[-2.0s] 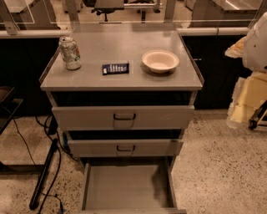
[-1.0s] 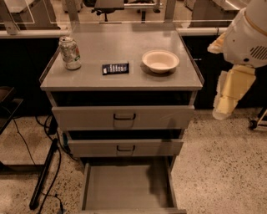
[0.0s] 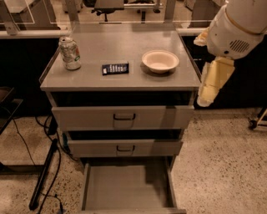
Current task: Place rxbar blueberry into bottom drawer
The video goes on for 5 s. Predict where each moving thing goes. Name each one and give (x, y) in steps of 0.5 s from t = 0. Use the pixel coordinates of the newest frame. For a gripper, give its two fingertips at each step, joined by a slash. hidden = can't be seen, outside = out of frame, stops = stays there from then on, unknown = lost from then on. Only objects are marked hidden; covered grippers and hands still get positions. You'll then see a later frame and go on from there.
robot gripper with yellow fingers: (203, 103)/(195, 42) (190, 93)/(183, 35) (177, 82)/(170, 29) (166, 74)/(159, 24) (157, 72)/(152, 25) (149, 69)/(145, 24) (143, 65)/(139, 20) (135, 58)/(129, 15) (132, 59)/(125, 18) (128, 60)/(120, 20) (126, 60)/(117, 21)

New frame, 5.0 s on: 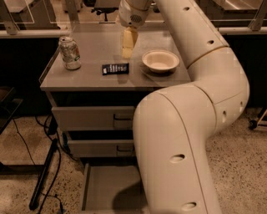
robot gripper with yellow fingers: (126, 60)/(117, 21) (125, 63)/(117, 23) (128, 65)/(122, 27) (126, 65)/(122, 26) (122, 69)/(117, 32) (120, 74)/(115, 39) (120, 76)/(116, 41) (120, 78)/(115, 47) (119, 79)/(115, 55) (119, 79)/(116, 64) (118, 78)/(116, 67)

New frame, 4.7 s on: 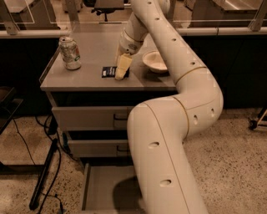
dark blue rxbar snack bar: (116, 72) (116, 73) (116, 67) (116, 59) (116, 52) (115, 45) (115, 38) (115, 38) (114, 37) (113, 35) (112, 32)
robot gripper with yellow fingers: (118, 78)/(116, 67) (118, 78)/(116, 68) (118, 72)/(116, 62) (118, 62)/(116, 54) (117, 55)/(115, 47) (116, 48)/(115, 40) (116, 41)/(114, 33) (115, 41)/(114, 33) (115, 40)/(114, 31) (115, 38)/(113, 29) (114, 36)/(113, 27)

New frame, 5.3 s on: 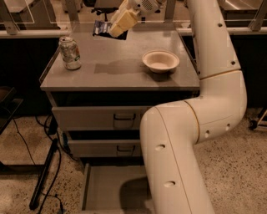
dark blue rxbar snack bar: (110, 31) (105, 34) (103, 36) (104, 39) (106, 48) (109, 60) (105, 61) (104, 65) (107, 80) (111, 96) (110, 101)
robot gripper with yellow fingers: (113, 35)/(112, 25) (108, 38)/(107, 28) (105, 40)/(105, 29) (106, 43)/(106, 32) (108, 52)/(108, 41) (111, 64)/(112, 53) (108, 66)/(108, 54) (107, 69)/(108, 58) (110, 84)/(111, 73) (113, 99)/(115, 89) (112, 104)/(113, 94)

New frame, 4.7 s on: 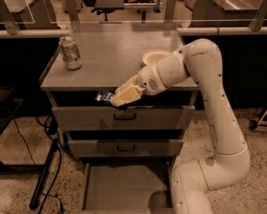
dark blue rxbar snack bar: (112, 100) (109, 101) (106, 110) (109, 124) (112, 132) (114, 139) (117, 145) (120, 162) (131, 196) stops
robot gripper with yellow fingers: (113, 103)/(115, 94) (111, 104)/(112, 94) (108, 113)/(110, 104) (111, 126)/(112, 118) (113, 134)/(114, 127) (115, 140)/(115, 134) (117, 146)/(117, 140) (121, 146)/(119, 142) (121, 156)/(119, 151) (120, 159)/(119, 154) (127, 161)/(126, 157)

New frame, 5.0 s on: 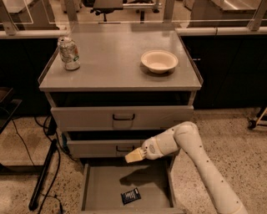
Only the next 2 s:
robot gripper with yellow fingers: (127, 161)/(126, 157) (151, 179)/(150, 174) (169, 191)/(169, 186) (185, 201)/(185, 196) (201, 211)/(201, 205)

